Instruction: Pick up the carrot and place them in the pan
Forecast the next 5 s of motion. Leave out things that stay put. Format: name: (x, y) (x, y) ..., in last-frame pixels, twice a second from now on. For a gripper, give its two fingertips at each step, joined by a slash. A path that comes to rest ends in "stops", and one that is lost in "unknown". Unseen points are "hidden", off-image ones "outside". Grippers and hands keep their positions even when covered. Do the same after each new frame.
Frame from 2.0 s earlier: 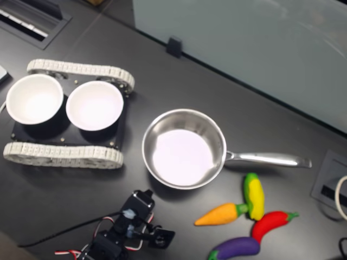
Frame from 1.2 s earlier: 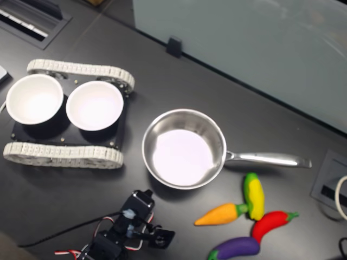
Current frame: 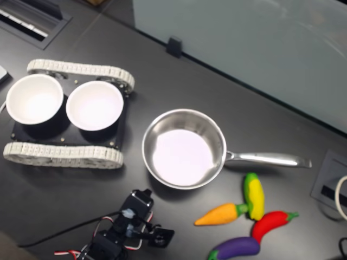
robot's right gripper: (153, 188)/(152, 189) (153, 189)/(152, 189) (153, 189)/(152, 190) (150, 191)/(149, 192) (151, 193)/(150, 193) (155, 194)/(154, 194) (162, 195)/(161, 196) (177, 197)/(176, 198) (197, 203)/(196, 203) (221, 211)/(220, 212) (238, 213)/(231, 214)

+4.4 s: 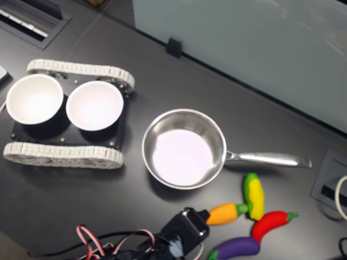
orange toy carrot: (223, 214) (223, 214) (223, 214) (223, 214) (223, 214) (223, 214) (223, 214) (223, 214) (223, 214) (223, 217) (223, 225)
robot's right gripper: (215, 209)/(214, 209) (235, 214)/(231, 215) (251, 208)/(227, 213) (254, 208)/(222, 217) (243, 212)/(209, 222) (236, 212)/(203, 223) (237, 215)/(205, 226) (230, 212)/(201, 224) (224, 215)/(204, 223) (213, 221)/(209, 222) (213, 222)/(210, 224)

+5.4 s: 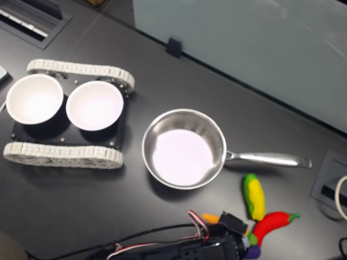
orange toy carrot: (232, 228) (248, 232) (253, 231) (254, 219) (243, 194) (223, 164) (201, 138) (194, 136) (189, 137) (185, 142) (186, 142)
robot's right gripper: (227, 220)/(224, 221) (248, 221)/(245, 221) (260, 220)/(256, 220) (265, 210)/(262, 210) (250, 181)/(247, 181) (229, 150)/(227, 151) (205, 126)/(203, 128) (197, 122)/(195, 124) (192, 130)/(190, 132) (188, 138)/(186, 139) (193, 133)/(186, 139)

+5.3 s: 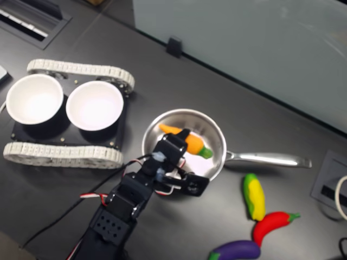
orange toy carrot: (187, 141) (185, 136) (183, 149) (182, 152) (183, 150) stops
robot's right gripper: (197, 130)/(186, 140) (200, 123)/(181, 141) (204, 114)/(173, 145) (205, 113)/(172, 146) (194, 125)/(174, 145) (177, 138)/(172, 143) (161, 151)/(160, 151) (151, 162)/(150, 162) (146, 172)/(146, 172) (146, 176)/(146, 177) (147, 180)/(147, 181)

